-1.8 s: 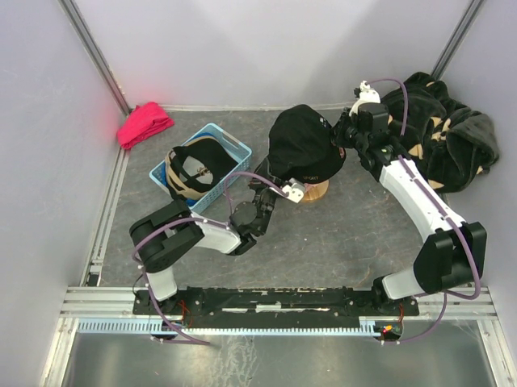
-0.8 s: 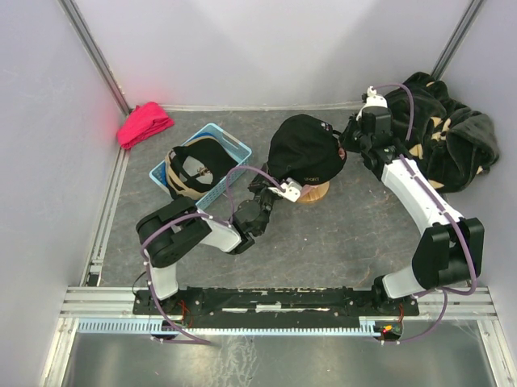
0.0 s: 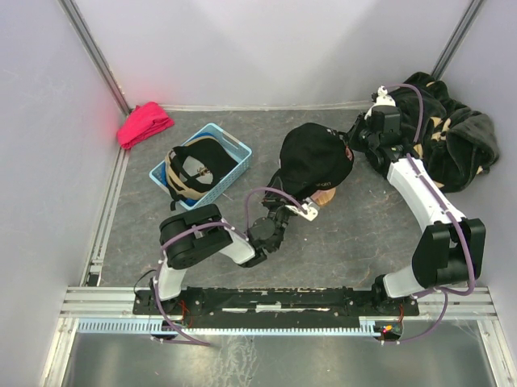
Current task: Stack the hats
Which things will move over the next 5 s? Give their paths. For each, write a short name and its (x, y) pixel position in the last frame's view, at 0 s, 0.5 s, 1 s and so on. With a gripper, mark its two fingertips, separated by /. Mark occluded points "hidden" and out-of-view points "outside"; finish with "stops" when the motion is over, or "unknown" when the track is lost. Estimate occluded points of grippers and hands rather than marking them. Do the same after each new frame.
robot's left gripper: (282, 179)/(282, 179) (285, 183)/(288, 186) (284, 193)/(289, 198) (279, 188)/(285, 192) (264, 163)/(276, 165) (269, 127)/(280, 130) (276, 140)/(287, 143) (267, 163)/(277, 165) (251, 190)/(261, 189) (257, 190)/(261, 185) (266, 191)/(269, 186)
robot's right gripper: (346, 137)/(347, 137) (346, 138)/(347, 138) (351, 137)/(352, 137) (353, 136)/(354, 136) (353, 139)/(354, 140) (354, 144)/(355, 144) (354, 151)/(356, 152) (355, 153)/(358, 154) stops

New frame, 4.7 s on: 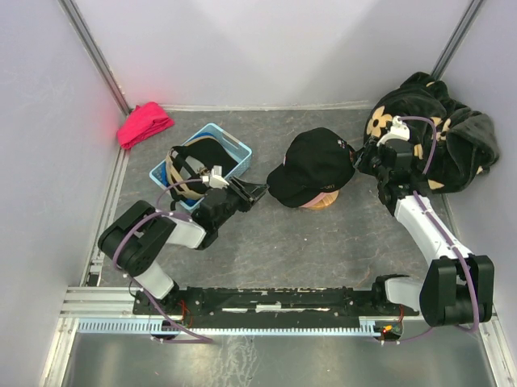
robot's left gripper: (265, 191)/(268, 186) (268, 189)/(271, 184) (271, 180)/(272, 179) (273, 186)/(273, 186) (276, 192)/(276, 191) (279, 195)/(279, 194) (273, 201)/(273, 201) (269, 199)/(269, 199) (265, 197)/(265, 197) (263, 196)/(263, 196) (255, 182)/(256, 181)
robot's right gripper: (355, 154)/(359, 155) (355, 154)/(359, 155) (355, 154)/(360, 156) (360, 156)/(365, 158) (359, 157)/(364, 159) (358, 157)/(363, 158) (351, 158)/(355, 160) (354, 158)/(362, 160) (357, 155)/(367, 159) (362, 150)/(370, 156) (369, 141)/(378, 148)

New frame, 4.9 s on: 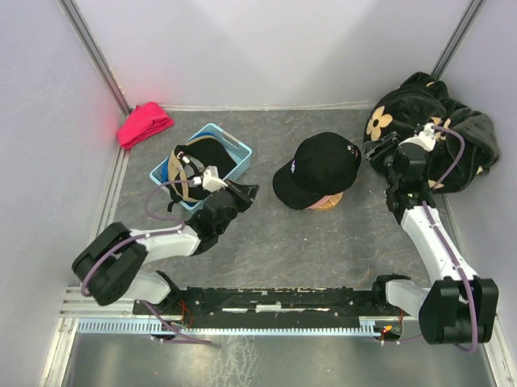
robot's left gripper: (257, 186)/(257, 186) (225, 155)/(229, 152) (193, 160)/(201, 155) (188, 168)/(197, 162) (189, 171)/(198, 165) (191, 169)/(193, 168) (192, 166)/(192, 166) (193, 158)/(193, 158) (200, 154)/(200, 154) stops
robot's right gripper: (367, 143)/(376, 150) (360, 120)/(371, 125) (292, 129)/(304, 127) (264, 145)/(276, 141) (259, 149)/(270, 145) (253, 153)/(265, 148) (249, 157)/(260, 152) (226, 170)/(236, 164) (211, 178)/(220, 173) (203, 178)/(211, 173) (204, 174)/(204, 174)

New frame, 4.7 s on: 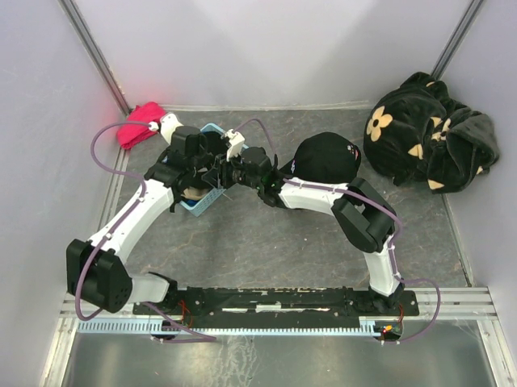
black cap with gold logo: (201, 158) (201, 157) (199, 142) (202, 134) (204, 129) (217, 124) (222, 120) (230, 122) (230, 123) (231, 133) (244, 130)
robot's left gripper: (201, 150)/(201, 150) (196, 149)/(198, 147) (181, 125)/(186, 119) (174, 128)/(179, 123) (197, 138)/(204, 135) (213, 162)/(223, 159) (205, 180)/(214, 176) (223, 182)/(233, 181) (233, 179)/(244, 180) (236, 172)/(248, 173) (237, 169)/(238, 169)
robot's right gripper: (203, 177)/(208, 174) (203, 170)/(203, 170) (199, 137)/(199, 137) (192, 116)/(192, 116) (194, 102)/(194, 102) (205, 87)/(205, 87) (214, 80)/(214, 80) (219, 83)/(219, 83) (223, 85)/(223, 85) (223, 95)/(223, 95) (233, 100)/(233, 100)

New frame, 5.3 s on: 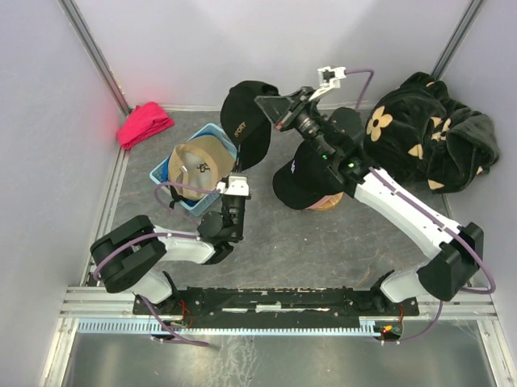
black cap with gold logo: (247, 123) (289, 113) (307, 127) (315, 136) (316, 139) (317, 142) (317, 150) (317, 156) (317, 160) (317, 163) (317, 166)
robot's left gripper: (238, 161)/(238, 161) (259, 151)/(259, 151) (278, 155)/(278, 155) (285, 155)/(285, 155) (285, 158)/(285, 158) (285, 159)/(285, 160) (288, 165)/(288, 165) (288, 172)/(288, 172) (288, 176)/(288, 176) (289, 182)/(290, 182) (289, 185)/(289, 185)
robot's right gripper: (259, 97)/(259, 97) (314, 98)/(314, 98) (344, 117)/(344, 117) (353, 123)/(353, 123) (356, 126)/(358, 129) (358, 128)/(360, 132) (359, 137)/(359, 137) (359, 143)/(359, 143) (358, 150)/(358, 150) (357, 153)/(357, 153) (357, 156)/(357, 156)

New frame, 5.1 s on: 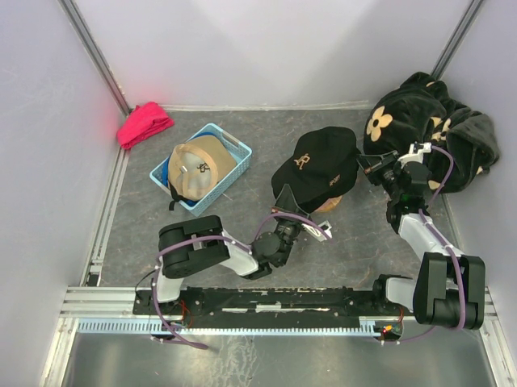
robot's left gripper: (289, 186)/(289, 186) (290, 191)/(290, 191) (290, 197)/(291, 197) (291, 200)/(291, 200) (290, 199)/(290, 199) (290, 198)/(290, 198) (288, 195)/(289, 196) (286, 193)/(287, 193) stops
robot's right gripper: (357, 157)/(357, 157) (358, 157)/(358, 157) (358, 157)/(358, 157) (358, 158)/(358, 158) (361, 157)/(361, 158) (359, 153)/(363, 157) (356, 146)/(362, 150) (352, 141)/(358, 144) (349, 138)/(349, 138) (348, 141)/(348, 141) (347, 143)/(347, 143)

